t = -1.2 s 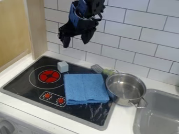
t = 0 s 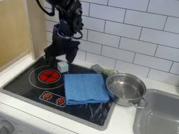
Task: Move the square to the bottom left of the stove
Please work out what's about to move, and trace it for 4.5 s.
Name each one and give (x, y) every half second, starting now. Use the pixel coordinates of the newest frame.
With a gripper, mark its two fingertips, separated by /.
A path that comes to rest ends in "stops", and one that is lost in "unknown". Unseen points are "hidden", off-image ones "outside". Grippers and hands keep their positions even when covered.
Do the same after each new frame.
light blue cube: (63, 67) (63, 67) (63, 67) (61, 62) (50, 57) (28, 62) (18, 77) (19, 82) stops
black robot gripper: (51, 67)/(70, 63) (56, 72)/(71, 69) (59, 73)/(70, 70) (57, 68)/(68, 65) (46, 64)/(58, 61) (23, 69)/(37, 65) (13, 85)/(27, 79) (13, 92)/(29, 85) (10, 89)/(28, 80) (7, 86)/(28, 75)

